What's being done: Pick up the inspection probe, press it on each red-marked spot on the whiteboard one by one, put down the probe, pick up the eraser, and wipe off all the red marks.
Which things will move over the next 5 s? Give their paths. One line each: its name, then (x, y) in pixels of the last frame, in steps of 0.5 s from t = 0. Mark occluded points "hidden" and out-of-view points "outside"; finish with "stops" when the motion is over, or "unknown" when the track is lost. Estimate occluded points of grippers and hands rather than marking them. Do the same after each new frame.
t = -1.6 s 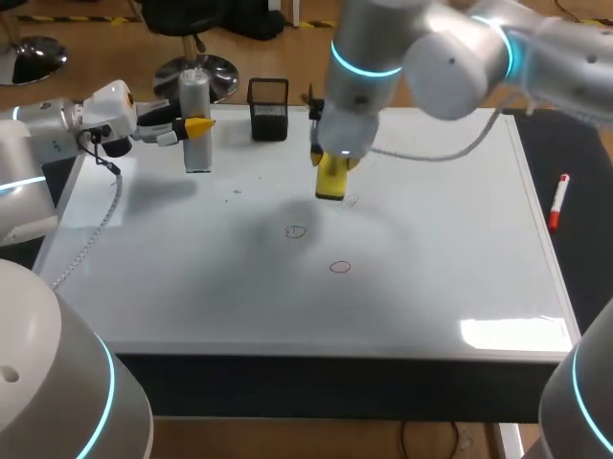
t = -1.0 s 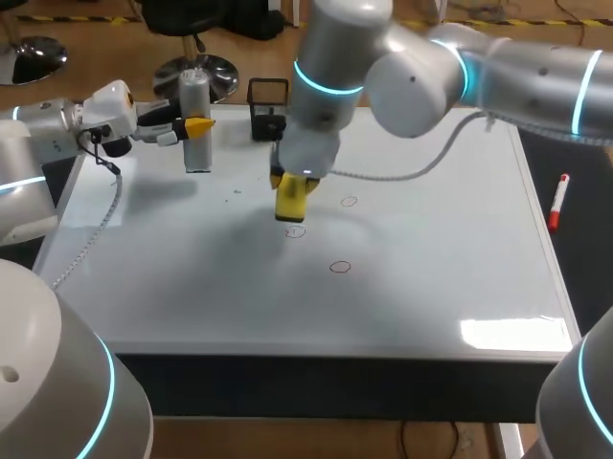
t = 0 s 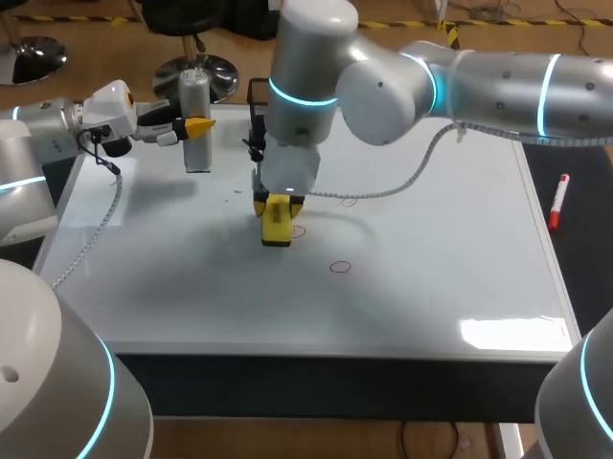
yellow whiteboard eraser: (277, 220) (281, 223) (284, 226) (294, 227) (309, 225) (307, 215) (294, 207) (288, 219) (281, 230) (284, 239) (297, 242)
robot's right gripper: (277, 213) (275, 216) (280, 222) (296, 221) (315, 221) (310, 205) (288, 200) (275, 221) (277, 229) (286, 233) (304, 239)

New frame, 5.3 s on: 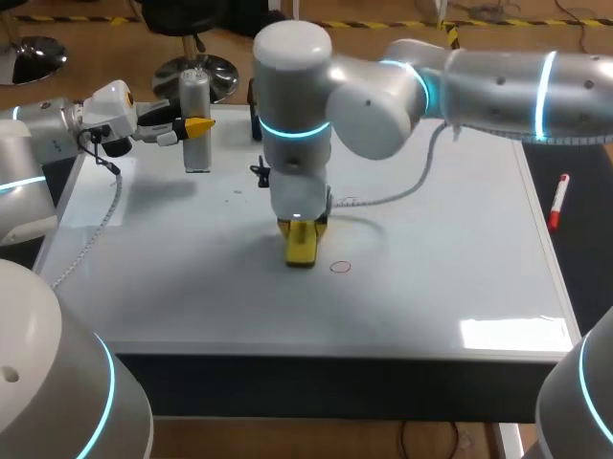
yellow whiteboard eraser: (302, 240) (298, 233) (295, 225) (290, 226) (292, 234) (302, 233) (314, 222) (335, 203) (381, 174) (429, 154) (472, 143)
robot's right gripper: (304, 231) (308, 191) (308, 200) (291, 219) (293, 228) (309, 234) (317, 226) (334, 197) (382, 164) (436, 147) (478, 139)

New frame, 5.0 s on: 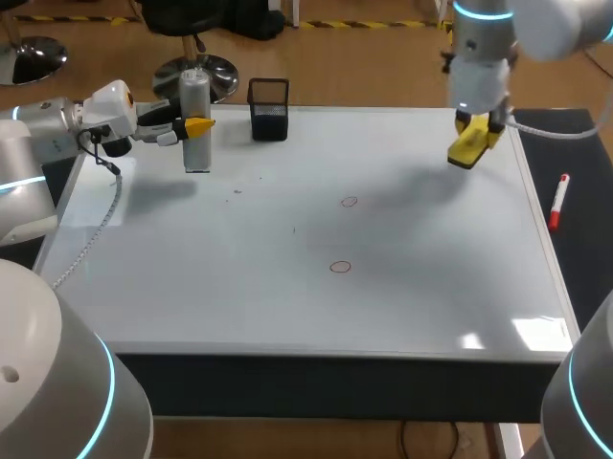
grey cylindrical inspection probe: (195, 121) (195, 121) (195, 121) (197, 122) (216, 124) (267, 131) (318, 145) (347, 155) (358, 160) stops
yellow whiteboard eraser: (472, 143) (481, 135) (481, 129) stops
robot's left gripper: (203, 109) (203, 109) (203, 109) (203, 109) (223, 115) (278, 119) (335, 136) (358, 145) (369, 150) (373, 150) (368, 154)
robot's right gripper: (478, 139) (491, 129) stops

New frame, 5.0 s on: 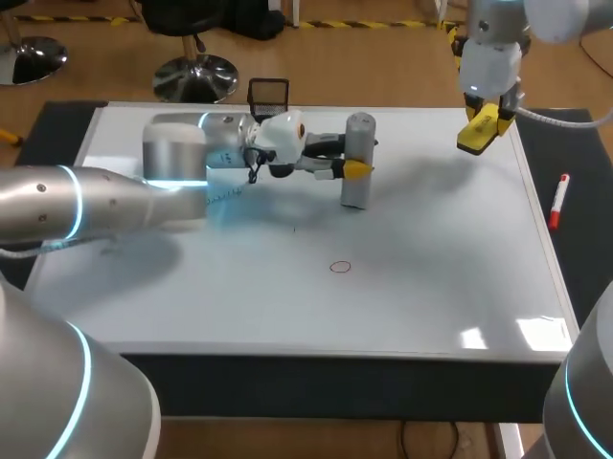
grey cylindrical inspection probe: (358, 161) (355, 162) (355, 163) (357, 157) (347, 142) (310, 131) (274, 120) (244, 117) (240, 117) (235, 117) (234, 118)
yellow whiteboard eraser: (481, 129) (481, 129) (481, 129) (481, 129) (481, 129) (481, 129) (481, 129) (481, 129) (478, 129) (475, 129) (433, 138)
robot's left gripper: (368, 154) (366, 156) (366, 157) (368, 152) (357, 133) (321, 123) (282, 110) (251, 106) (242, 107) stops
robot's right gripper: (489, 125) (489, 125) (489, 125) (489, 125) (489, 125) (489, 125) (489, 125) (489, 125) (489, 125) (489, 125) (443, 128)

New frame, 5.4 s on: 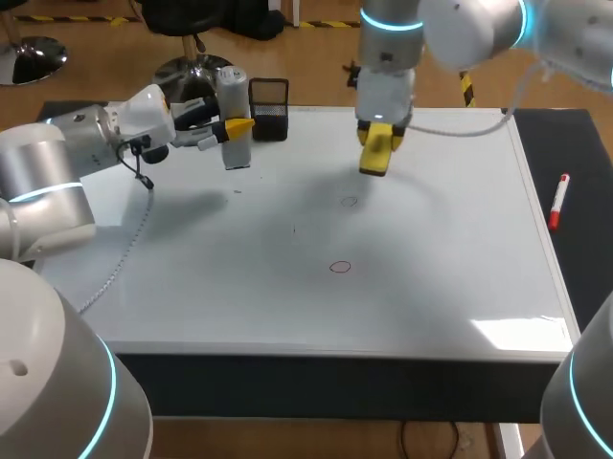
yellow whiteboard eraser: (377, 149) (347, 171) (335, 195) (339, 199) (351, 198) (363, 198) (357, 180) (332, 183) (327, 194) (338, 200) (356, 199)
robot's right gripper: (382, 143) (347, 165) (337, 191) (341, 195) (363, 200) (368, 198) (361, 169) (332, 177) (328, 191) (341, 197) (360, 198)

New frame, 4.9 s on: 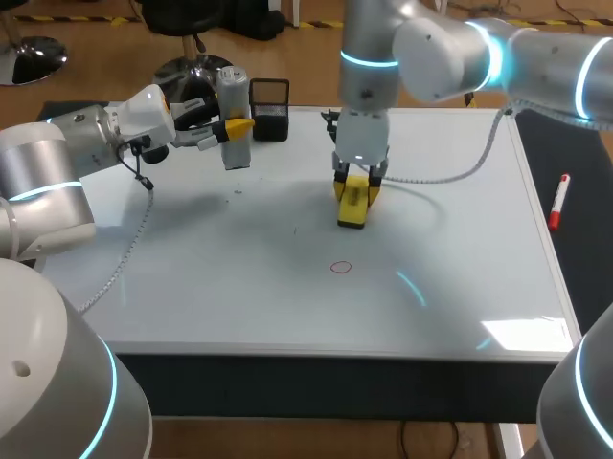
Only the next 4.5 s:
grey cylindrical inspection probe: (234, 118) (234, 118) (234, 118) (234, 118) (234, 118) (234, 118) (234, 118) (241, 137) (268, 166) (304, 195)
yellow whiteboard eraser: (354, 202) (362, 186) (375, 169) (401, 152) (438, 148) (443, 146) stops
robot's left gripper: (241, 107) (241, 107) (241, 107) (241, 107) (241, 107) (241, 107) (241, 107) (247, 118) (267, 164) (309, 189)
robot's right gripper: (358, 198) (359, 188) (373, 163) (405, 147) (443, 145) (449, 142) stops

